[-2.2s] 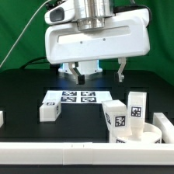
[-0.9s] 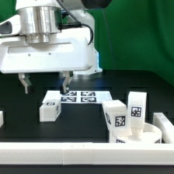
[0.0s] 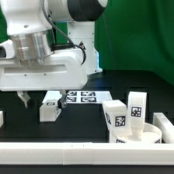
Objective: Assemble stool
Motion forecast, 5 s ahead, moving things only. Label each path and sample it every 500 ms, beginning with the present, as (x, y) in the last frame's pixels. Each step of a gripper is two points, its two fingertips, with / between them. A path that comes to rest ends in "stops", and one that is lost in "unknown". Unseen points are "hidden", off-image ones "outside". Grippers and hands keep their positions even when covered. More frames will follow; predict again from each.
white stool leg: (51, 110) (51, 110) (51, 110) (51, 110) (51, 110) (51, 110) (52, 107) (57, 96) (61, 92) (65, 85) (67, 85)
gripper: (32, 108)/(59, 108) (29, 108)/(56, 108) (33, 111)/(59, 109) (35, 111)/(61, 111) (36, 112)/(61, 112) (38, 111)/(63, 112) (44, 112)/(57, 112) (55, 90)/(69, 89) (53, 93)/(67, 92) (58, 82)/(73, 81) (58, 82)/(74, 81)

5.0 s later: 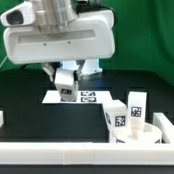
white stool leg: (67, 85) (71, 85) (85, 78) (106, 66) (128, 65) (134, 67) (143, 75) (152, 79) (154, 87) (154, 95) (153, 100)
gripper: (58, 82)/(74, 81) (62, 79)/(77, 77) (77, 69)/(93, 67) (97, 58)/(114, 55) (117, 56)/(136, 52) (125, 58)/(143, 54) (136, 68)/(156, 65) (140, 68)/(160, 64) (145, 77)/(165, 73) (144, 85)/(163, 82) (143, 88)/(163, 85)

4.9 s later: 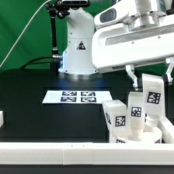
white stool leg: (154, 98) (153, 107) (152, 109) (152, 111) (152, 114) (150, 116) (148, 116) (145, 117) stops
white stool leg: (137, 114) (137, 114) (137, 114) (137, 114) (137, 113) (136, 113) (134, 113) stops
gripper: (144, 88)/(163, 85) (144, 97)/(162, 94) (143, 99)/(162, 97) (144, 101)/(163, 99) (143, 105)/(162, 103) (141, 106)/(160, 104) (139, 107)/(157, 105) (138, 108)/(157, 106) (130, 93)/(168, 88) (129, 85)/(167, 80) (124, 89)/(161, 84)

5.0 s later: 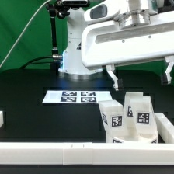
white stool leg: (145, 118) (145, 118) (145, 118) (145, 118) (145, 118) (145, 118) (144, 118) (144, 118) (145, 118) (152, 118) (156, 118)
white stool leg: (114, 120) (114, 120) (114, 120) (114, 120) (114, 120) (114, 120) (112, 119) (111, 119) (113, 119) (118, 119) (123, 119)
white stool leg: (133, 114) (133, 114) (133, 114) (133, 114) (133, 114) (133, 114) (133, 114) (133, 114) (134, 114) (139, 114) (144, 114)
round white stool seat: (132, 137) (132, 137) (132, 137) (132, 137) (132, 137) (132, 137) (131, 137) (130, 137) (132, 137) (137, 137) (141, 137)
gripper: (124, 89)/(161, 84) (124, 90)/(161, 84) (128, 93)/(163, 88) (138, 98)/(161, 92) (141, 100)/(155, 93) (145, 108)/(150, 100) (146, 109)/(150, 103) (147, 108)/(150, 103) (143, 108)/(154, 104) (145, 107)/(162, 105) (149, 106)/(168, 105)

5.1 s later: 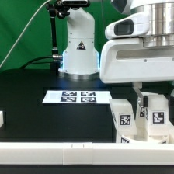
white stool leg: (157, 117) (158, 118) (160, 118) (162, 119) (162, 119) stops
gripper: (148, 106)/(168, 105) (149, 106)/(168, 107) (149, 105)/(163, 107) (156, 105)/(163, 108) (157, 105)/(161, 108) (159, 99)/(170, 104) (156, 98)/outside (156, 98)/outside (155, 100)/outside (156, 102)/outside (157, 103)/outside

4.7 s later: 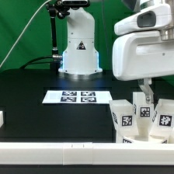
white stool leg: (163, 120) (163, 120) (163, 120) (163, 120) (163, 121) (161, 121) (159, 122) (160, 122) (159, 122) (154, 121) (153, 121)
gripper: (156, 102)/outside (158, 105)/outside (158, 107)/(166, 102) (159, 112)/(159, 106) (158, 111)/(158, 107) (156, 111)/(159, 107) (148, 110)/(161, 108) (150, 110)/(167, 108) (149, 110)/(169, 109) (150, 108)/(168, 109) (153, 108)/(168, 109)

